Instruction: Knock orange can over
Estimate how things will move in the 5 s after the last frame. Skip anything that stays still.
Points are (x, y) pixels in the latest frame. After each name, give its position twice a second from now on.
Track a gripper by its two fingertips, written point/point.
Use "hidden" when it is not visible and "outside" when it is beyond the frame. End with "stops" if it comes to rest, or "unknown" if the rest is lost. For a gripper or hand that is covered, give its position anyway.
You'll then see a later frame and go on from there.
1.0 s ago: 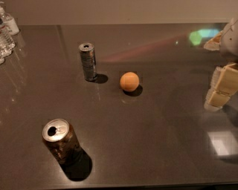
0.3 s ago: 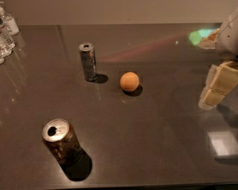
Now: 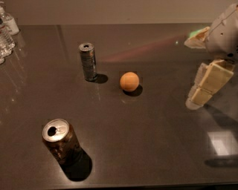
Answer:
robot gripper: (186, 44)/(191, 106) (158, 49)/(163, 115) (131, 57)/(135, 129) (104, 68)/(107, 146) (87, 77)/(90, 157) (75, 86)/(79, 166) (64, 94)/(68, 174) (60, 96)/(66, 178) (57, 100)/(64, 180) (55, 105)/(63, 178) (54, 114)/(59, 169)

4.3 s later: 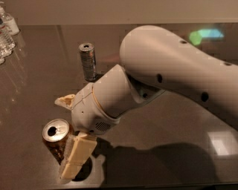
orange can: (62, 142) (63, 142) (64, 142) (69, 137) (90, 126) (112, 116) (127, 113) (135, 112) (135, 114) (133, 116) (133, 117)
robot gripper: (56, 102)/(64, 181) (55, 111)/(61, 172) (54, 120)/(57, 163) (58, 121)/(61, 153) (79, 109)/(82, 140) (101, 99)/(106, 128) (116, 95)/(121, 125) (123, 95)/(130, 124) (124, 99)/(130, 126) (122, 103)/(128, 127) (121, 106)/(127, 129)

